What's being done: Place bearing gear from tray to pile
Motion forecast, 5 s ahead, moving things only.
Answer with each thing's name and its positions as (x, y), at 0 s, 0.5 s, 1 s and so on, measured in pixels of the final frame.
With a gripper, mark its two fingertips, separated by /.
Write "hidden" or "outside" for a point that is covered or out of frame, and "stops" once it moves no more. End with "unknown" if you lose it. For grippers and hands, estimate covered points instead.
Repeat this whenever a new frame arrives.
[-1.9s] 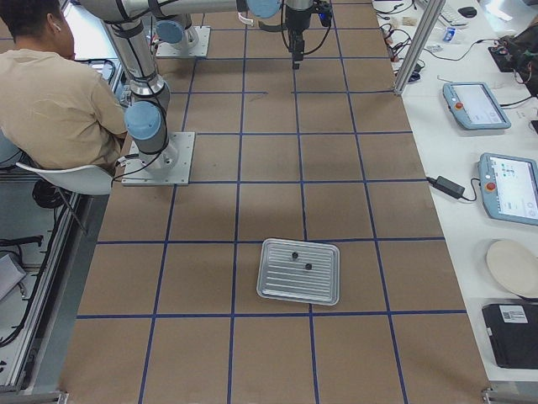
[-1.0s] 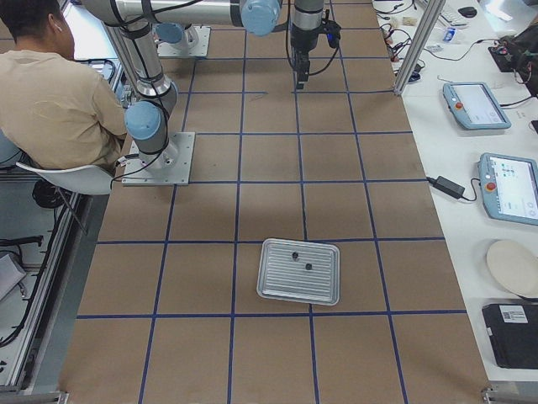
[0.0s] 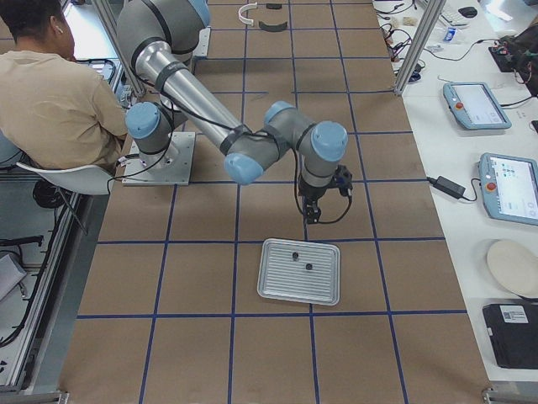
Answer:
small black bearing gear: (295, 255) hidden hidden hidden hidden hidden hidden hidden (321, 190) (309, 151) (292, 96)
robot's right gripper: (302, 195)/(307, 221) (294, 234)/(300, 260) (290, 243)/(296, 268) (292, 247)/(298, 271) (294, 250)/(300, 272) (295, 253)/(298, 269) (295, 258)/(297, 264) (299, 252)/(300, 259) (317, 204)/(318, 210) (311, 138)/(311, 143) (294, 87)/(293, 91)

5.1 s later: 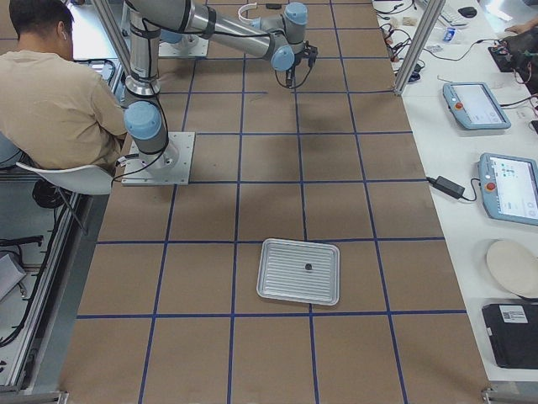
small black bearing gear: (288, 85) hidden hidden hidden hidden (279, 84) (279, 84) (279, 84) (279, 84) (280, 82) (286, 71)
small black bearing gear: (308, 267) (308, 267) (308, 267) (308, 267) (308, 267) (308, 267) hidden hidden hidden hidden (323, 200)
robot's left gripper: outside outside outside/(289, 3) (284, 11)/(286, 22) (282, 45)/(286, 57) (280, 67)/(283, 79) (280, 71)/(282, 84) (280, 74)/(282, 87) (280, 76)/(282, 88) (281, 80)/(281, 86) (286, 71)/(287, 74)
robot's right gripper: (289, 82)/(288, 86) (280, 78)/(279, 82) (308, 88)/(305, 104) (324, 156)/(326, 175) (313, 227)/(320, 251) (308, 251)/(315, 276) (305, 254)/(312, 277) (305, 256)/(310, 276) (307, 264)/(309, 271) (314, 249)/(315, 255) (319, 204)/(320, 210)

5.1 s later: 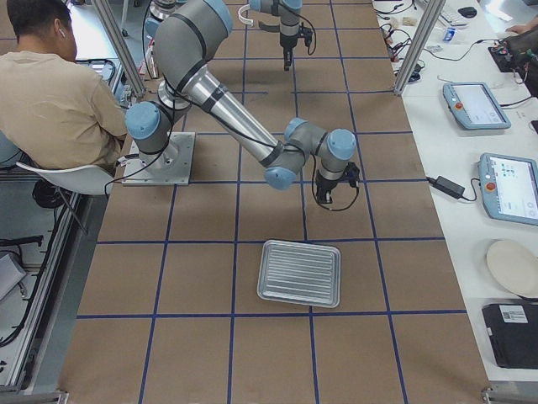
small black bearing gear: (287, 69) (283, 16) hidden hidden hidden hidden hidden hidden hidden hidden hidden
small black bearing gear: (323, 200) (310, 135) (292, 100) (278, 75) (278, 75) (278, 75) (278, 75) (278, 75) (278, 75) (278, 75) hidden
robot's left gripper: (288, 63)/(288, 67) (285, 13)/(284, 16) outside/(279, 2) (276, 12)/(276, 15) (276, 9)/(276, 16) (287, 10)/(287, 21) (283, 43)/(287, 55) (276, 63)/(279, 75) (279, 67)/(282, 79) (279, 69)/(281, 79) (280, 72)/(281, 75)
robot's right gripper: (319, 193)/(320, 198) (309, 130)/(309, 134) (290, 85)/(289, 89) (279, 71)/(278, 76) (306, 66)/(307, 80) (310, 50)/(312, 67) (293, 37)/(296, 53) (291, 55)/(293, 72) (291, 65)/(292, 82) stops

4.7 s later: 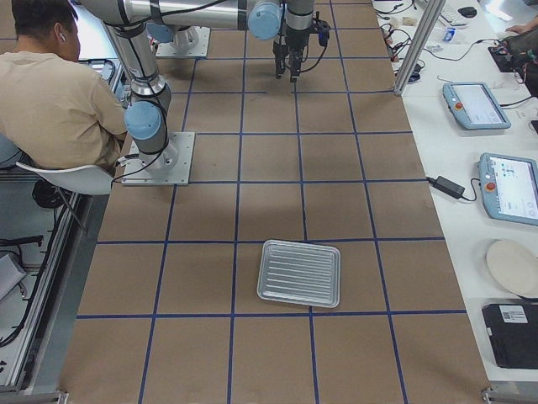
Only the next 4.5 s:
robot's left gripper: (279, 72)/(281, 78) (282, 67)/(283, 71) (281, 29)/(282, 32) (276, 6)/(276, 9) (272, 13)/(272, 16) (271, 17)/(271, 19) (274, 9)/(273, 16) outside outside outside

